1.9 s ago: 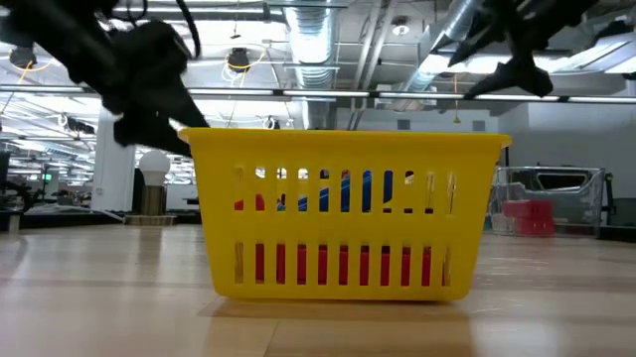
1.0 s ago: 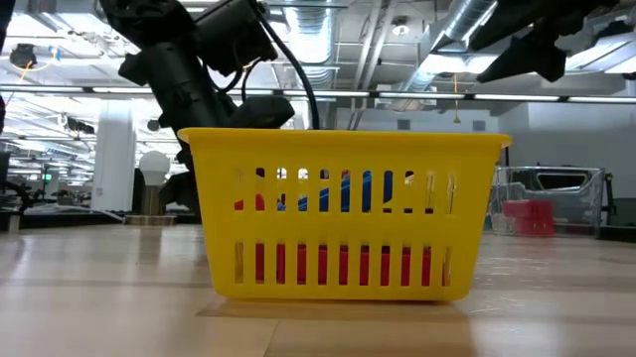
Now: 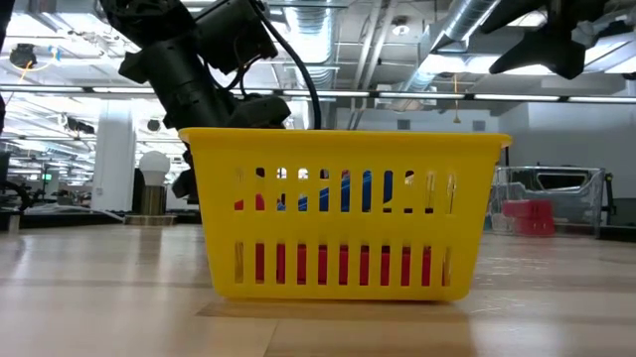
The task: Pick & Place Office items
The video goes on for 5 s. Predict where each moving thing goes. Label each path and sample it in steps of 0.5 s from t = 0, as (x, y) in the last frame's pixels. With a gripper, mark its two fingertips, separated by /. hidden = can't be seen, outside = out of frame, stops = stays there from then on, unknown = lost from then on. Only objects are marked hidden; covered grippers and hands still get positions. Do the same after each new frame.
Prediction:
small white eraser-like block: hidden hidden hidden (319, 84) (323, 21) (327, 5) hidden hidden hidden hidden (409, 46)
robot's left gripper: (253, 229)/(276, 217) (259, 226)/(272, 219) (276, 213)/(288, 205) (318, 78)/(325, 54) (314, 20)/outside (314, 1)/outside outside outside outside (312, 27)/outside (273, 116)/(279, 84)
robot's right gripper: (484, 34)/(491, 70) (476, 43)/(484, 79) (451, 34)/(455, 68) (419, 24)/(425, 46) outside outside outside outside outside outside (402, 47)/(412, 48)

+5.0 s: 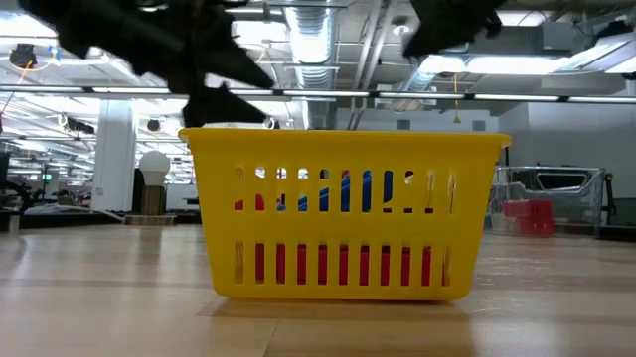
small white eraser-like block: (409, 46) (474, 91) (518, 137) (511, 165) (505, 201) (502, 222) stops
robot's left gripper: (273, 116)/(279, 84) (215, 104)/(216, 73) (218, 89)/(217, 56) (219, 82)/(215, 49) (219, 82)/(216, 48) (211, 103)/(208, 75) (186, 95)/(175, 68) (177, 118)/(167, 97) (177, 106)/(171, 87) (180, 129)/(175, 113) (180, 139)/(175, 125)
robot's right gripper: (402, 47)/(412, 48) (471, 94)/(482, 95) (511, 141)/(524, 139) (508, 182)/(521, 179) (497, 190)/(512, 186) (482, 177)/(503, 171) (464, 143)/(482, 149) (460, 112)/(465, 132) (474, 56)/(464, 75) (520, 89)/(498, 102) (545, 75)/(526, 82)

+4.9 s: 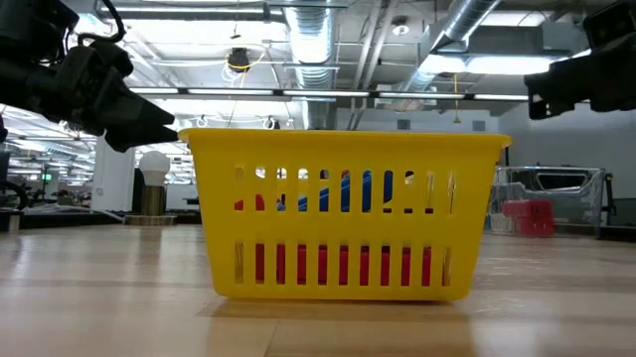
robot's right gripper: (547, 73)/(526, 82) (518, 80)/(506, 85) (494, 113)/(488, 121) stops

